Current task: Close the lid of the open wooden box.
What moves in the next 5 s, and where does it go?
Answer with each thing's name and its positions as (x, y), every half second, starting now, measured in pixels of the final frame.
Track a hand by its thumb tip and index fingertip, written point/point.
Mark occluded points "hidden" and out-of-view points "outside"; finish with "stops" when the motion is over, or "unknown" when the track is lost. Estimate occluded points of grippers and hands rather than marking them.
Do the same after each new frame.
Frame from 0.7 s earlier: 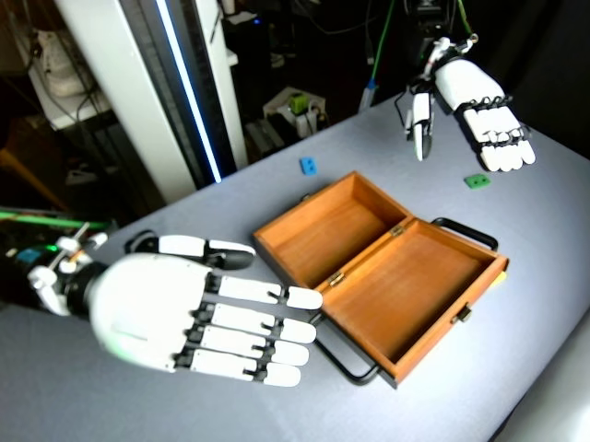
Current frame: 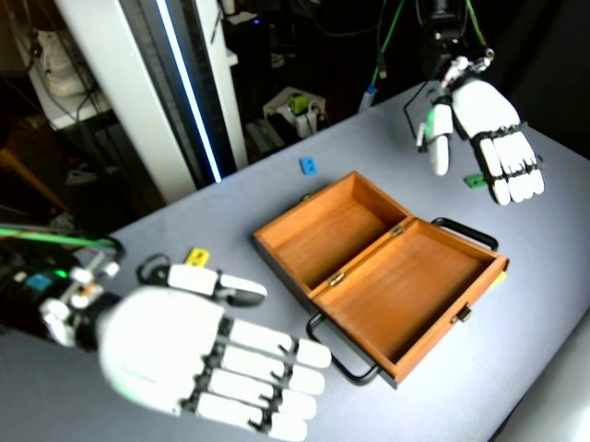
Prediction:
wooden box with hinged lid: (379, 272) (379, 272) (378, 269) (371, 253) (364, 238) (355, 228) (352, 218) (351, 209) (348, 201) (348, 200) (342, 198)
left robot hand: (265, 296)/(330, 357) (279, 319)/(340, 382) (291, 334)/(349, 396) (296, 315)/(357, 371) (299, 296)/(363, 348) (287, 271)/(355, 325) (272, 242)/(345, 292) (264, 222)/(340, 264) (258, 207)/(335, 239) (257, 203)/(335, 235) (254, 191)/(330, 218)
right robot hand: (441, 175)/(504, 204) (443, 196)/(501, 231) (442, 210)/(498, 249) (425, 195)/(496, 231) (412, 180)/(493, 215) (408, 168)/(480, 203) (399, 157)/(469, 192) (393, 147)/(460, 182) (393, 141)/(456, 180) (393, 140)/(457, 179) (392, 135)/(452, 175)

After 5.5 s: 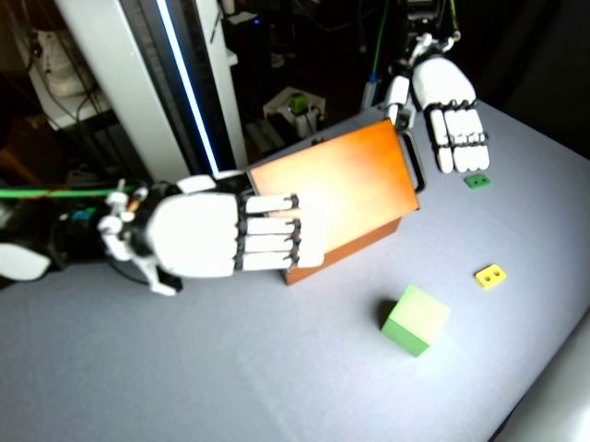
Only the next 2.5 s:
wooden box with hinged lid: (336, 196) (336, 196) (334, 197) (332, 203) (330, 212) (329, 214)
left robot hand: (252, 179)/(325, 201) (252, 180)/(327, 209) (246, 187)/(320, 226) (237, 213)/(312, 245) (226, 211)/(301, 232) (220, 216)/(290, 240)
right robot hand: (391, 131)/(446, 172) (389, 129)/(446, 168) (387, 131)/(440, 171) (383, 139)/(434, 172) (386, 142)/(434, 163) (399, 129)/(459, 139)

